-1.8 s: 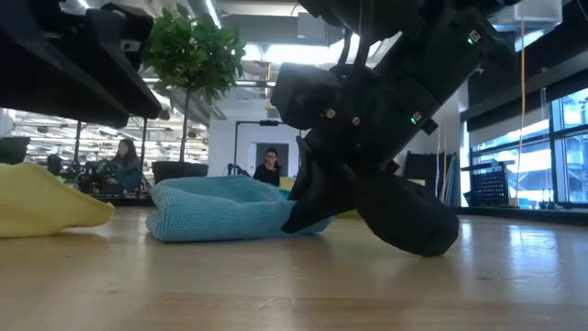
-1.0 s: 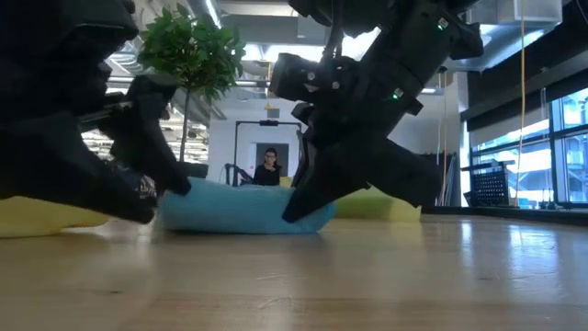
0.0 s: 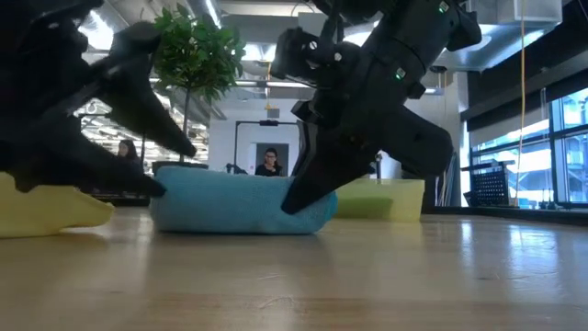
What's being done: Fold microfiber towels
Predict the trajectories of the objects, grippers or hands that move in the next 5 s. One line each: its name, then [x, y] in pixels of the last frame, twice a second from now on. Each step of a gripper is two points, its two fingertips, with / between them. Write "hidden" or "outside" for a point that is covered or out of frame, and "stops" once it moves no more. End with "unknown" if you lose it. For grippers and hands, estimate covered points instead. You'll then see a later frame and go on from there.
blue microfiber towel: [243, 202] [246, 203] [250, 204] [267, 193] [305, 154] [330, 125] [332, 130] [337, 143] [345, 160] [346, 170] [347, 175]
robot's left gripper: [194, 156]/[166, 192] [194, 167]/[165, 203] [196, 193]/[165, 228] [199, 189]/[198, 191] [275, 117]/[275, 117] [301, 99]/[301, 99] [296, 109]/[296, 109] [310, 129]/[310, 129] [318, 147]/[318, 147] [316, 164]/[316, 164] [324, 163]/[324, 163]
robot's right gripper: [289, 199]/[289, 198] [290, 201]/[289, 200] [292, 203]/[291, 202] [312, 189]/[311, 188] [340, 122]/[340, 122] [349, 99]/[349, 99] [347, 115]/[347, 115] [355, 131]/[355, 131] [361, 145]/[362, 145] [366, 162]/[366, 162] [367, 170]/[367, 170]

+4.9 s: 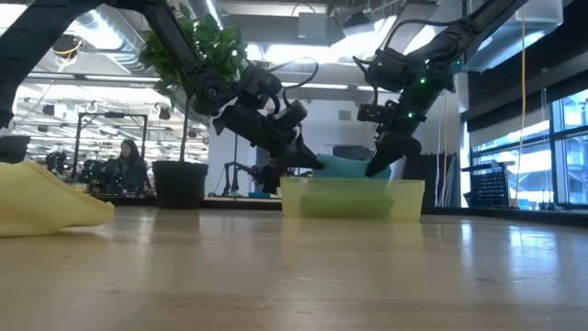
blue microfiber towel: [347, 175] [347, 177] [347, 180] [347, 180] [347, 184] stops
robot's left gripper: [322, 163]/[322, 163] [320, 174]/[320, 175] [309, 157]/[308, 156] [311, 109]/[309, 104] outside outside outside outside [177, 36]/[177, 34] [189, 51]/[189, 50] [213, 71]/[213, 70]
robot's right gripper: [367, 169]/[367, 169] [367, 171]/[366, 171] [372, 169]/[367, 170] [332, 117]/[329, 124] [334, 164]/[334, 164] [333, 155]/[333, 156] [331, 77]/[330, 79] [349, 42]/[348, 43] [334, 55]/[333, 56] [318, 81]/[317, 82] [328, 83]/[326, 84]

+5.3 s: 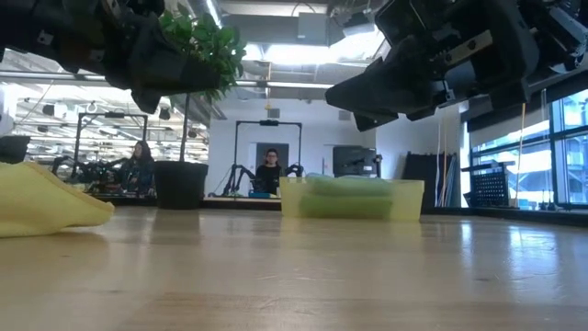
robot's left gripper: [220, 80]/[220, 79] [214, 79]/[214, 78] [200, 97]/[200, 96] [220, 31]/[219, 28] [159, 27]/[159, 27] [56, 142]/[52, 140] outside outside outside outside outside
robot's right gripper: [330, 84]/[329, 85] [327, 87]/[326, 88] [306, 76]/[305, 77] [309, 85]/[308, 86] [312, 82]/[311, 82] [312, 81]/[311, 82] [312, 82]/[311, 82] [312, 79]/[311, 80] stops

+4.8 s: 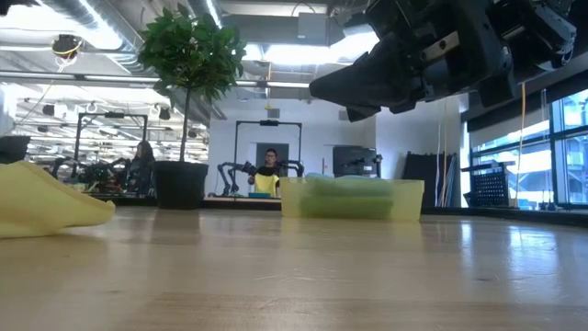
yellow microfiber towel: [39, 203] [39, 203] [39, 203] [42, 203] [57, 205] [73, 206] stops
orange microfiber towel: hidden hidden hidden hidden hidden [92, 75] [152, 98] [242, 138] [281, 185] [286, 198] [281, 202]
robot's left gripper: outside outside outside outside outside outside outside [261, 18]/[261, 18] [270, 93]/[270, 93] [313, 148]/[315, 138] [254, 151]/[256, 149]
robot's right gripper: [312, 77]/[311, 78] [312, 72]/[311, 73] [313, 72]/[312, 73] [314, 71]/[312, 72] [314, 71]/[312, 72] [314, 71]/[313, 72] [314, 53]/[312, 54] [361, 43]/[360, 44] [376, 82]/[375, 83] [369, 81]/[368, 81] [370, 83]/[369, 83]

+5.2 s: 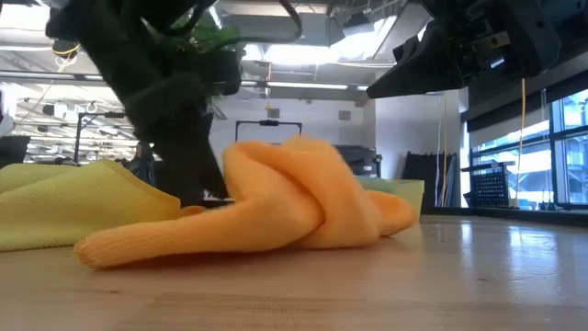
orange microfiber towel: [271, 208] [280, 200] [289, 192] [294, 188] [294, 188] [295, 188] [295, 188] [292, 187] [290, 175] [285, 168] [285, 168]
robot's left gripper: [226, 192]/[229, 194] [300, 97]/[299, 78] [246, 186]/[246, 182] [222, 180]/[222, 173] [215, 210]/[216, 203] [234, 225]/[236, 216] [246, 243]/[246, 239] [262, 156]/[262, 156] [260, 20]/[260, 20] outside outside
robot's right gripper: [370, 83]/[369, 83] [370, 82]/[369, 83] [370, 82]/[369, 83] [370, 82]/[369, 83] [365, 77]/[364, 77] [368, 82]/[367, 83] [370, 86]/[369, 87] [372, 91]/[371, 91] [361, 81]/[360, 82] [348, 42]/[329, 57] outside/[272, 9]

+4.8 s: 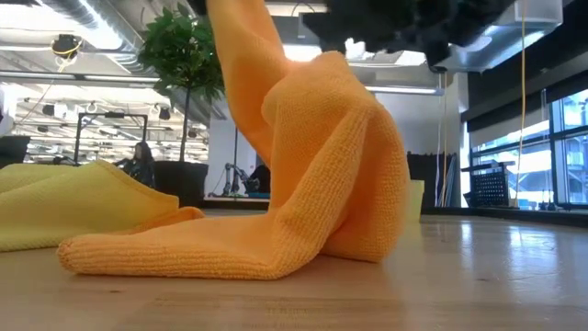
orange microfiber towel: [285, 168] [286, 168] [284, 161] [279, 156] [264, 154] [270, 140] [303, 111] [333, 94] [386, 134] [435, 185] [463, 227]
robot's left gripper: outside outside [241, 8]/[241, 8] outside outside outside outside outside outside outside [213, 101]/[213, 101]
robot's right gripper: outside/[305, 9] outside/[258, 18] outside outside [286, 45]/[284, 45] outside outside outside outside outside [545, 48]/[544, 48]

